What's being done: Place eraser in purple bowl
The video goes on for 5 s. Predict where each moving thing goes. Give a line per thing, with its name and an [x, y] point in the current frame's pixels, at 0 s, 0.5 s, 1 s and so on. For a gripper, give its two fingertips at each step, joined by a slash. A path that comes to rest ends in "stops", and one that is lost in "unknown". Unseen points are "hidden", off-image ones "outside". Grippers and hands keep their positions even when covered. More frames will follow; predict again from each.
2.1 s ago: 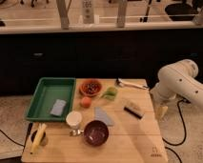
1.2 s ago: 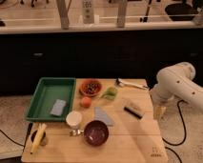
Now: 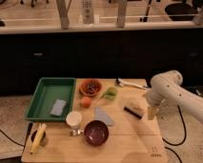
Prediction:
robot's right gripper: [150, 119]/[144, 99] [148, 119]/[142, 100] [147, 120]/[141, 101] [146, 122]/[140, 103] [146, 123]/[139, 104] [145, 123]/[137, 105] [144, 124]/[136, 106] [143, 124]/[135, 106] [143, 124]/[134, 107] stops

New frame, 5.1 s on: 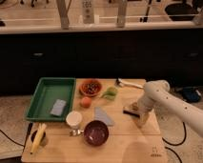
black and tan eraser: [133, 111] [135, 114] [137, 116] [138, 115] [136, 114] [131, 114] [125, 115] [119, 117] [114, 120] [108, 123] [106, 126]
robot's right gripper: [142, 124]/[134, 108] [140, 123]/[134, 111] [139, 118]/[138, 116] [141, 116]/[140, 115] [138, 114]/[137, 113] [131, 115]/[131, 113] [125, 115]/[124, 114] [118, 115]/[117, 114] [113, 118]/[112, 117] [108, 123]/[107, 122] [107, 126]/[105, 125]

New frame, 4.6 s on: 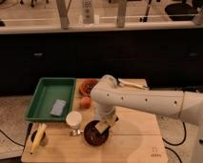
black and tan eraser: [107, 124] [105, 127] [103, 129] [101, 131] [100, 132] [99, 132] [99, 133] stops
robot's right gripper: [108, 123]/[107, 123] [106, 126]/[105, 126] [104, 129]/[103, 128] [103, 130]/[101, 130] [101, 132]/[100, 131] [100, 133]/[99, 132] [100, 133]/[99, 132] stops

